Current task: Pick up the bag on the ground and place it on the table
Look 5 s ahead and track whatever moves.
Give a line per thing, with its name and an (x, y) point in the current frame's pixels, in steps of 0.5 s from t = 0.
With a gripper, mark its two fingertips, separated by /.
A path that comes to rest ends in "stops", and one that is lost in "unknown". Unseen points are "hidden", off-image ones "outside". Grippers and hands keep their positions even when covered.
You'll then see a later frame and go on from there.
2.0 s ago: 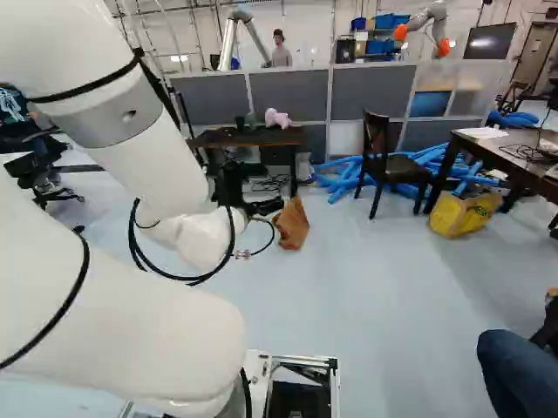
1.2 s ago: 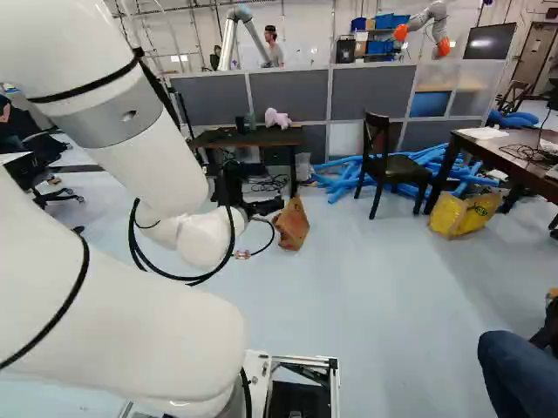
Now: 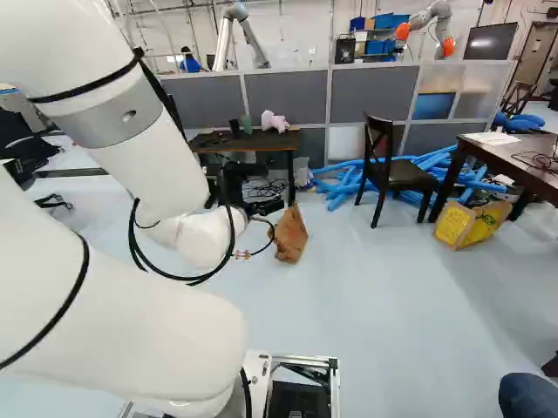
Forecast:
brown paper bag with red print: (290, 235) (288, 241) (292, 251) (299, 264) (299, 275) (297, 287) (296, 293) stops
black robot gripper: (247, 199)/(282, 201) (247, 199)/(282, 201) (247, 199)/(282, 201) (247, 199)/(282, 201) (247, 198)/(283, 201) (248, 197)/(283, 200) (250, 195)/(284, 197) (253, 189)/(286, 192) (257, 190)/(288, 193) (262, 199)/(291, 201) (266, 209)/(294, 212)

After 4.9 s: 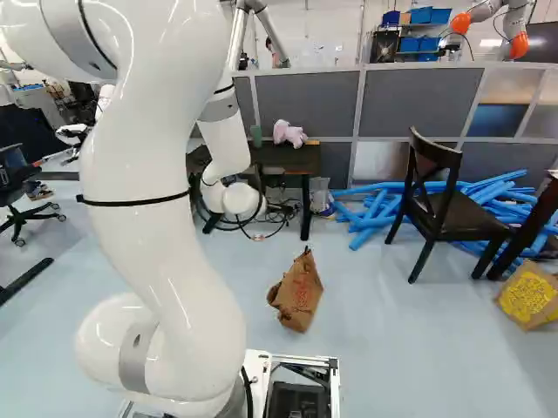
black robot gripper: (265, 206)/(293, 209) (270, 219)/(297, 223) (276, 232)/(302, 235) (281, 243)/(306, 246) (284, 252)/(308, 256) (284, 260)/(307, 263) (282, 264)/(306, 268) (281, 267)/(304, 271) (280, 270)/(302, 273) (280, 273)/(302, 276) (281, 278)/(302, 280)

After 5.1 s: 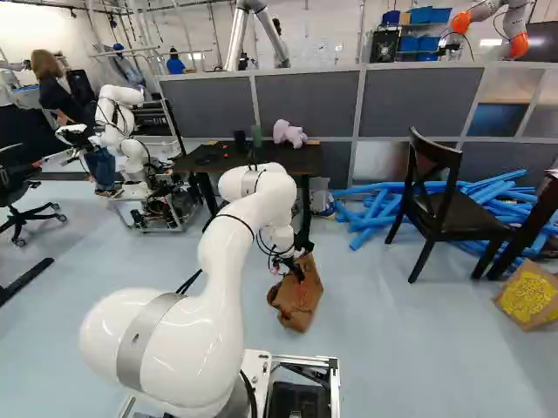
brown paper bag with red print: (296, 293) (296, 293) (294, 292) (291, 290) (286, 289) (285, 292) (284, 295) (282, 300) (280, 307) (278, 309) (278, 304)
black robot gripper: (282, 279)/(303, 281) (285, 281)/(297, 283) (285, 280)/(294, 281) (286, 279)/(290, 279) (285, 278)/(289, 278) (284, 279)/(288, 279) (284, 282)/(288, 282) (283, 287)/(287, 287) (282, 292)/(286, 292) (281, 294)/(284, 294) (280, 290)/(283, 290)

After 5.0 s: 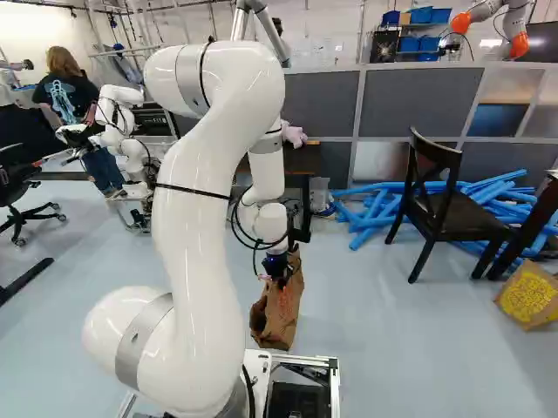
brown paper bag with red print: (278, 304) (276, 301) (274, 296) (274, 291) (273, 285) (272, 278) (271, 270) (270, 262) (267, 253) (263, 244) (260, 235)
black robot gripper: (280, 290)/(283, 290) (278, 287)/(281, 287) (277, 281)/(280, 281) (276, 275)/(279, 275) (275, 268)/(278, 268) (274, 261)/(277, 261) (273, 253)/(277, 253) (272, 245)/(276, 245) (271, 235)/(274, 235) (268, 226)/(272, 226) (266, 216)/(269, 216)

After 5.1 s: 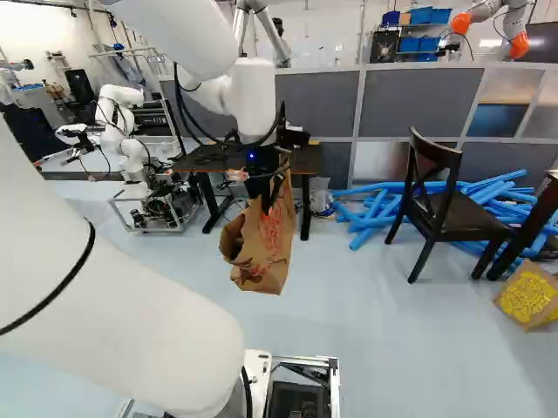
brown paper bag with red print: (259, 233) (255, 225) (252, 214) (250, 201) (249, 189) stops
black robot gripper: (265, 214)/(269, 214) (261, 203)/(265, 203) (258, 190)/(261, 190) (255, 175)/(259, 175) (254, 161)/(257, 161) stops

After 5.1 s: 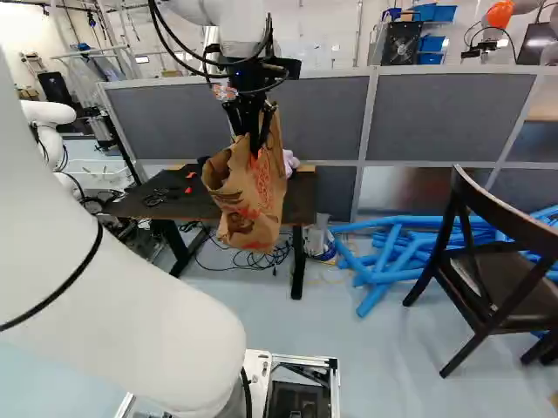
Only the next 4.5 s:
brown paper bag with red print: (248, 185) (249, 187) (248, 187) (248, 186) (250, 186) (253, 187) (257, 194) (262, 200) (265, 205) (266, 209)
black robot gripper: (254, 159)/(257, 159) (254, 159)/(257, 159) (254, 159)/(257, 159) (254, 159)/(257, 159) (255, 157)/(258, 157) (258, 158)/(262, 158) (262, 163)/(266, 163) (267, 169)/(270, 169) (270, 175)/(274, 175) (272, 179)/(276, 179)

